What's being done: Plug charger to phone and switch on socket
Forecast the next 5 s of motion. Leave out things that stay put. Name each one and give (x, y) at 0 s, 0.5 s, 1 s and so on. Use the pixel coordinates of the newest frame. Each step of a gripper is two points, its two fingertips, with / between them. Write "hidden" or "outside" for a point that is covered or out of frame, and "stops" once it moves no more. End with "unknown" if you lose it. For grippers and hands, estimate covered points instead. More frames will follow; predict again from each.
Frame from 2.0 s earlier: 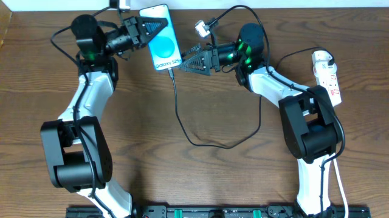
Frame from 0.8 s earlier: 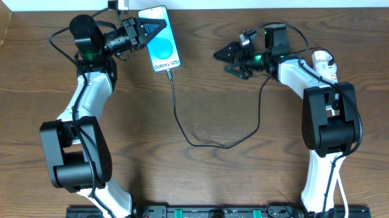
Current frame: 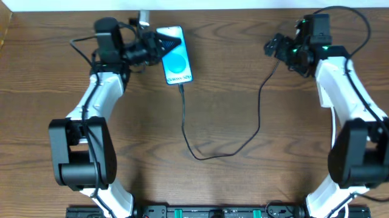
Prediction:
blue-screen smartphone: (174, 55) (190, 72) (205, 89) (210, 95) (209, 97) stops
black charging cable: (259, 116) (266, 120) (274, 124) (277, 125) stops
robot's left gripper: (182, 44)/(182, 43) (199, 64)/(199, 64) (210, 80)/(210, 79) (215, 85)/(216, 85) (214, 88)/(214, 88) (213, 90)/(215, 89) (211, 91)/(217, 89) (208, 91)/(224, 85) (203, 91)/(219, 85) (193, 91)/(211, 84) (180, 87)/(200, 80)
robot's right gripper: (267, 44)/(289, 58) (288, 31)/(314, 45) (288, 31)/(315, 45) (288, 32)/(315, 46) (288, 33)/(315, 47) stops

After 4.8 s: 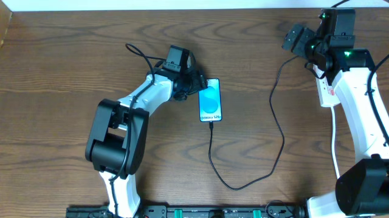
robot's left gripper: (188, 91)/(207, 84) (172, 68)/(194, 62) (149, 66)/(176, 64) (133, 71)/(162, 68) stops
robot's right gripper: (288, 36)/(314, 50) (288, 36)/(315, 49) (289, 36)/(316, 49) (289, 36)/(316, 49) (289, 35)/(316, 48) (289, 35)/(316, 48) (291, 35)/(320, 47) (337, 31)/(370, 45) (375, 35)/outside (361, 46)/(388, 58) (336, 59)/(357, 65)

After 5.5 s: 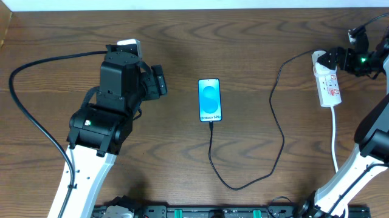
robot's right gripper: (316, 60)/(335, 65) (317, 61)/(338, 69) (311, 61)/(333, 67) (311, 63)/(332, 70) (307, 67)/(328, 75) (307, 67)/(328, 75) (312, 72)/(335, 84) (342, 44)/(369, 60) stops

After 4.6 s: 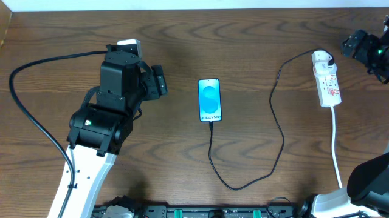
robot's left gripper: (132, 71)/(162, 68) (132, 75)/(162, 71) (131, 83)/(159, 80) (116, 98)/(142, 95) (107, 111)/(132, 106) (102, 126)/(126, 118) (107, 125)/(134, 121) (108, 124)/(136, 122) stops

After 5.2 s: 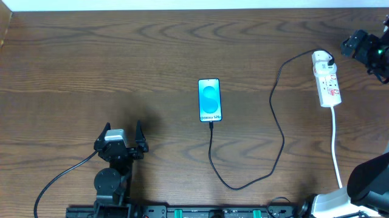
robot's right gripper: (342, 44)/(369, 60) (342, 44)/(369, 60) (337, 45)/(364, 59) (326, 80)/(354, 89) (311, 109)/(338, 117) (305, 111)/(333, 119) (299, 115)/(331, 122) (305, 119)/(338, 125) stops

